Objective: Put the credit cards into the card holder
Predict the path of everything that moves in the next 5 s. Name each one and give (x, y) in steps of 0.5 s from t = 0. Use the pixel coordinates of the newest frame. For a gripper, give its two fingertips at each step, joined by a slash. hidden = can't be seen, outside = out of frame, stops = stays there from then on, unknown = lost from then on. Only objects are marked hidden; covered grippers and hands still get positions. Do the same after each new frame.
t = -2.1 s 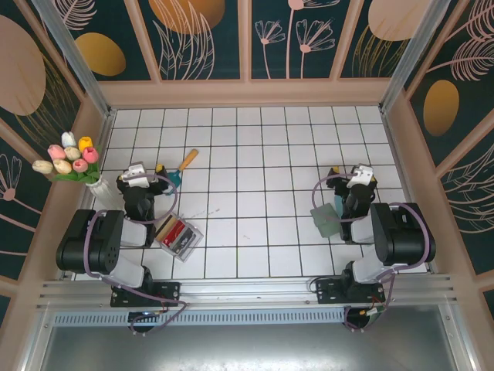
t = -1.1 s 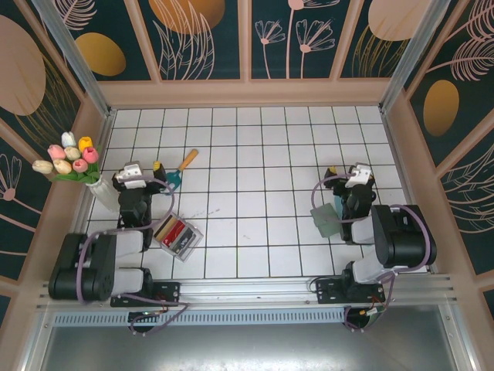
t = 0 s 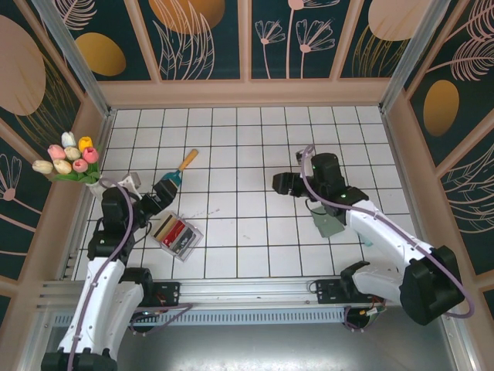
green card holder wallet: (327, 220) (327, 220) (296, 225) (269, 231) (269, 230) (269, 228) (269, 227) (270, 226) (272, 224) (270, 224) (267, 224)
robot's left gripper: (156, 198)/(173, 185) (207, 207)/(226, 201) (208, 199)/(228, 192) (227, 196)/(244, 193) (255, 201)/(270, 201) (253, 213)/(264, 212) (256, 220)/(264, 219) (260, 228)/(263, 227) (265, 223)/(266, 222) (261, 225)/(262, 224) (258, 222)/(259, 221)
robot's right gripper: (274, 180)/(290, 179) (319, 201)/(334, 210) (271, 209)/(283, 210) (266, 228)/(272, 227) (279, 237)/(285, 237) (279, 218)/(285, 220) (282, 227)/(288, 230) (280, 226)/(285, 228) (275, 216)/(286, 219) (269, 220)/(277, 222) (296, 229)/(296, 229)

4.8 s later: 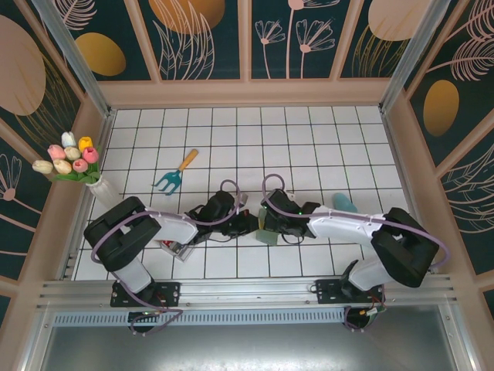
green card holder wallet: (269, 226) (265, 222) (265, 222) (263, 221) (262, 221) (262, 222) (262, 223) (262, 223) (262, 223) (259, 225) (257, 225)
robot's left gripper: (260, 225)/(260, 225) (257, 221)/(258, 221) (257, 222)/(257, 222) (245, 222)/(259, 218) (247, 215)/(261, 212) (248, 216)/(255, 215) (246, 219)/(247, 218) (248, 217)/(249, 217) (246, 218)/(248, 218) (206, 204)/(219, 197) (158, 214)/(175, 202)
robot's right gripper: (274, 222)/(275, 222) (290, 218)/(302, 222) (276, 219)/(287, 223) (280, 214)/(281, 214) (270, 209)/(271, 209) (272, 210)/(273, 210) (287, 215)/(295, 218) (262, 198)/(269, 200) (256, 219)/(264, 221) (250, 224)/(266, 222) (247, 225)/(268, 221)

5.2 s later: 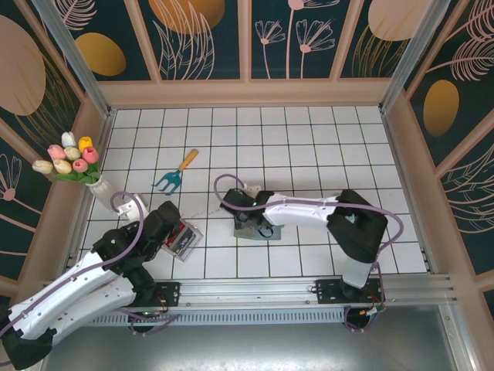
green card holder wallet: (257, 225) (261, 224) (264, 223) (265, 223) stops
clear plastic box of cards: (178, 237) (178, 237) (183, 231) (199, 215) (221, 197) (242, 178) (246, 175) (256, 178) (265, 181) (274, 184) (283, 186)
gold credit card with black stripe: hidden hidden (169, 220) (188, 203) (212, 184) (237, 165) hidden (260, 165) (269, 167) (281, 171) (292, 174)
robot's left gripper: (150, 221)/(169, 207) (146, 242)/(165, 223) (170, 245)/(188, 227) (183, 232)/(205, 218) (193, 211)/(215, 200) (230, 182)/(253, 177) (226, 169)/(245, 159) (240, 168)/(257, 158) (277, 167)/(292, 159) (259, 163)/(279, 155) (262, 188)/(277, 179)
robot's right gripper: (245, 218)/(267, 215) (222, 203)/(243, 201) (221, 196)/(241, 195) (251, 185)/(271, 188) (254, 186)/(272, 189) (273, 177)/(287, 183) (265, 161)/(276, 168) (263, 165)/(271, 174) (281, 183)/(290, 193) (301, 170)/(317, 176) (290, 166)/(306, 170)

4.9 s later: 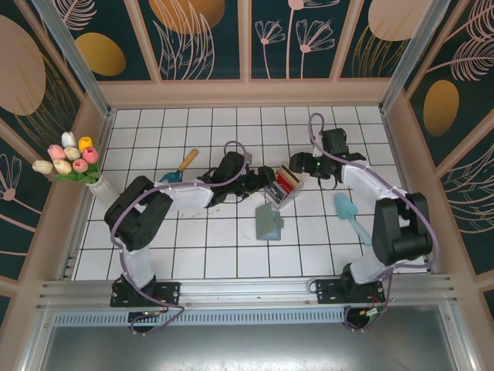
gold credit card with black stripe: (291, 174) (296, 175) (298, 175) (299, 175) (299, 176) (300, 177) (301, 178) (301, 178) (305, 180) (309, 182) (311, 183)
robot's left gripper: (259, 186)/(274, 177) (269, 182)/(283, 172) (263, 184)/(275, 177) (265, 183)/(273, 178) (265, 183)/(273, 178) (265, 183)/(273, 178) (265, 183)/(273, 178) (265, 183)/(273, 178) (265, 183)/(273, 178) (265, 182)/(273, 178) (258, 183)/(266, 179)
robot's right gripper: (292, 165)/(310, 169) (288, 169)/(303, 174) (299, 166)/(318, 168) (294, 166)/(315, 164) (296, 172)/(317, 168) (298, 173)/(317, 169) (299, 172)/(316, 168) (302, 170)/(313, 168) (306, 169)/(311, 168) (322, 156)/(332, 157) (304, 176)/(320, 178)

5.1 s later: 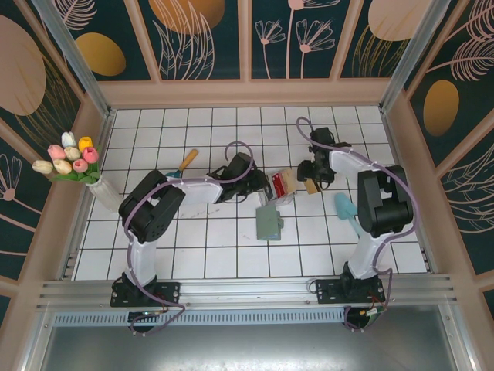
robot's left gripper: (256, 184)/(263, 180) (249, 185)/(257, 181) (248, 186)/(257, 181) (246, 183)/(260, 176) (245, 174)/(258, 167) (245, 174)/(258, 167) (245, 174)/(258, 167) (245, 174)/(259, 167) stops
robot's right gripper: (303, 177)/(320, 178) (300, 184)/(322, 183) (306, 183)/(319, 183) (303, 181)/(319, 181) (293, 182)/(313, 182) (296, 183)/(314, 183) (295, 184)/(313, 184) (297, 182)/(311, 182) (299, 184)/(314, 184) (301, 185)/(322, 186) (300, 186)/(319, 185)

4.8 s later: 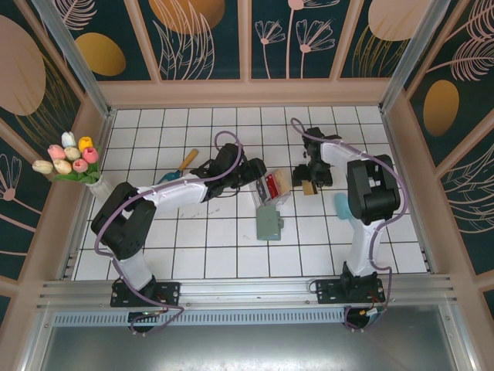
gold credit card with black stripe: (310, 184) (313, 184) (316, 184) (317, 184) (312, 189) (311, 213) (312, 220) (311, 220) (309, 220) (306, 219) (289, 216)
robot's left gripper: (248, 175)/(262, 168) (249, 174)/(262, 168) (249, 174)/(263, 167) (249, 175)/(263, 168) (249, 175)/(264, 169) (247, 175)/(261, 169) (244, 182)/(259, 175) (244, 185)/(259, 179) stops
robot's right gripper: (300, 186)/(320, 185) (300, 186)/(315, 186) (301, 186)/(315, 185) (308, 179)/(327, 180) (304, 181)/(321, 182) (297, 211)/(312, 211) (297, 214)/(320, 215) (301, 221)/(319, 223) (302, 220)/(317, 221) (302, 220)/(317, 221) (297, 214)/(315, 215)

